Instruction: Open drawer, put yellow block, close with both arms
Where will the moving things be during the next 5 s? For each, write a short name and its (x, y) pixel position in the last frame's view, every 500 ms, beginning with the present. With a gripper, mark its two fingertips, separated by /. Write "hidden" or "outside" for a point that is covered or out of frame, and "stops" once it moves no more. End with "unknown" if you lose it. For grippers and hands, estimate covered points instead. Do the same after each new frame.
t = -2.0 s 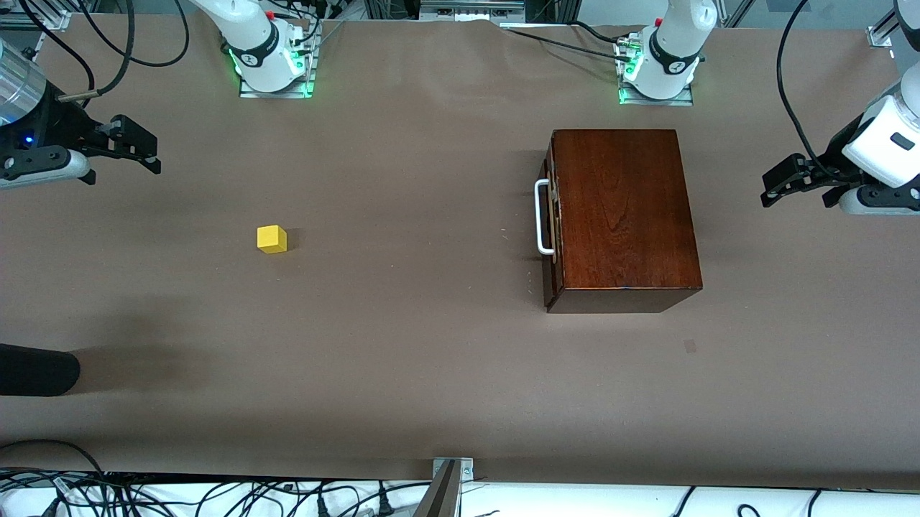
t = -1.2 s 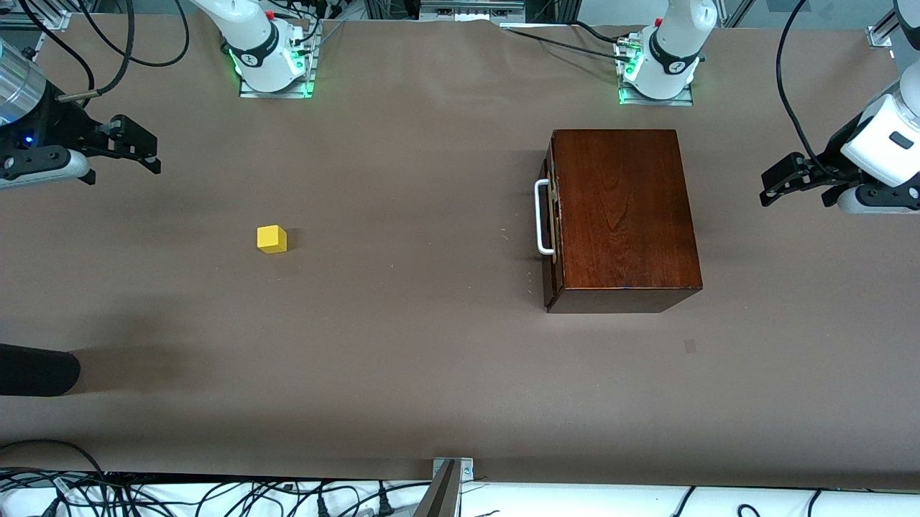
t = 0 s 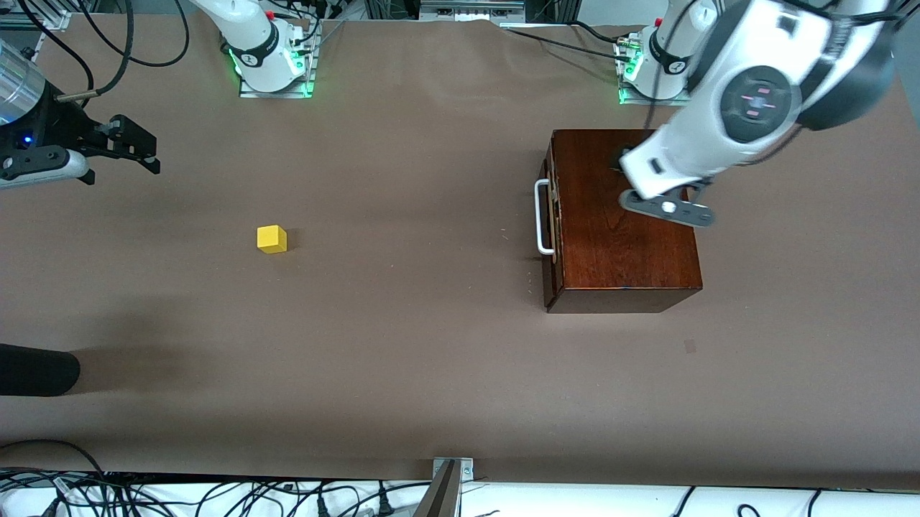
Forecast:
wooden drawer with white handle: (604, 218) (604, 218) (604, 218) (604, 218) (603, 218) (589, 218) (573, 218) (565, 218) (562, 218) stops
robot's left gripper: (623, 169)/(673, 182) (538, 179)/(585, 186) (516, 195)/(560, 197) (508, 197)/(550, 197) (503, 207)/(543, 206) (484, 210)/(523, 210) (467, 209)/(506, 209) (458, 210)/(497, 211) (455, 209)/(494, 210) (449, 208)/(488, 211) (468, 196)/(511, 194)
robot's right gripper: (95, 179)/(156, 169) (95, 179)/(155, 169) (95, 179)/(155, 170) (95, 179)/(155, 170) (95, 179)/(155, 170) (95, 179)/(155, 170) (95, 179)/(155, 170) (95, 179)/(156, 170) (104, 188)/(164, 178) (110, 196)/(168, 186) (117, 195)/(174, 183)

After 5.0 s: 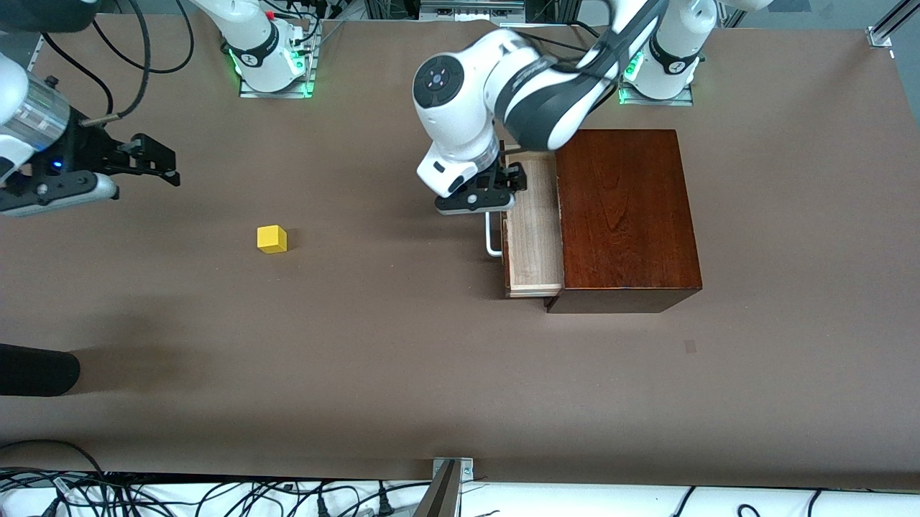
yellow block: (272, 238) (272, 238) (272, 238) (272, 238) (272, 238) (274, 240) (288, 249) (316, 252) (415, 221) (490, 193) (521, 181)
robot's left gripper: (469, 196)/(513, 193) (559, 198)/(613, 193) (663, 208)/(722, 212) (750, 224)/(812, 231) (764, 199)/(824, 204) (758, 190)/(816, 196) stops
robot's right gripper: (119, 194)/(175, 182) (171, 217)/(218, 208) (206, 238)/(248, 230) (233, 238)/(270, 232) (244, 238)/(280, 232) (254, 240)/(281, 236) (259, 249)/(281, 245) (292, 255)/(317, 245) (404, 229)/(424, 210) (483, 200)/(494, 179) (511, 192)/(516, 170)

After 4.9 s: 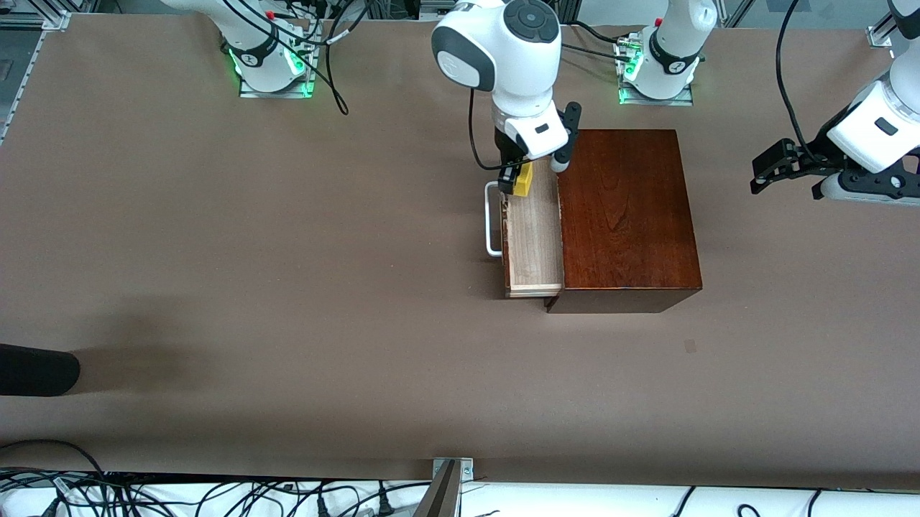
yellow block: (520, 180) (522, 185) (524, 190) (523, 195) stops
robot's left gripper: (756, 187)/(813, 192) (756, 187)/(813, 192) (756, 187)/(813, 192) (756, 187)/(813, 192) (755, 187)/(813, 192) (755, 185)/(812, 191) (754, 185)/(811, 191) (753, 185)/(811, 191) (753, 185)/(811, 191) (744, 180)/(802, 187) (627, 150)/(675, 171)
robot's right gripper: (508, 192)/(515, 171) (521, 193)/(522, 173) (521, 203)/(521, 183) (519, 206)/(517, 186) (518, 212)/(516, 193) (515, 222)/(512, 192) (524, 215)/(524, 178) (440, 249)/(459, 204) (299, 255)/(340, 208) (148, 224)/(201, 185) (88, 192)/(145, 167)

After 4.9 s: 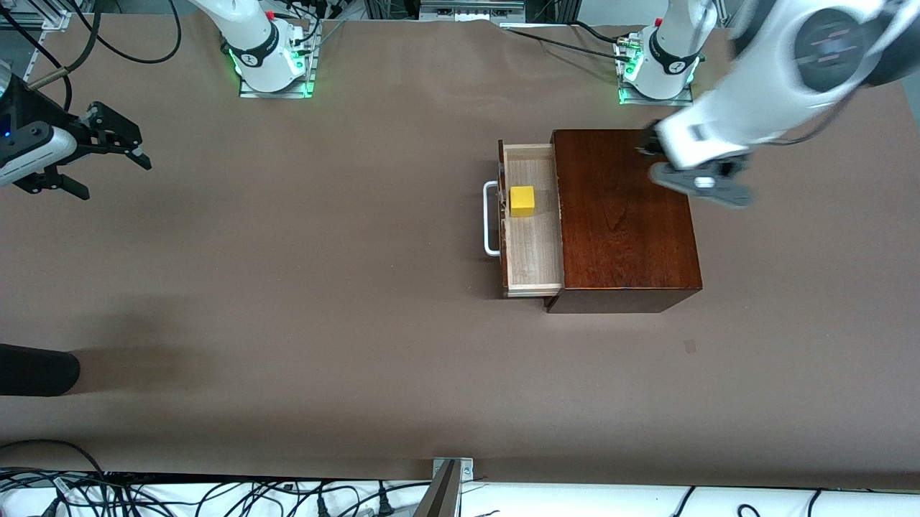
wooden drawer with white handle: (555, 218) (555, 218) (555, 218) (555, 218) (555, 218) (567, 218) (588, 218) (600, 218) stops
robot's left gripper: (644, 153)/(693, 172) (520, 129)/(556, 162) (484, 155)/(505, 197) (470, 196)/(471, 236) (480, 197)/(478, 235) (494, 193)/(493, 232) (521, 201)/(523, 240) (528, 199)/(530, 239) (531, 199)/(535, 238) stops
robot's right gripper: (90, 194)/(147, 167) (80, 187)/(141, 169) (93, 180)/(156, 167) (91, 176)/(154, 164) stops

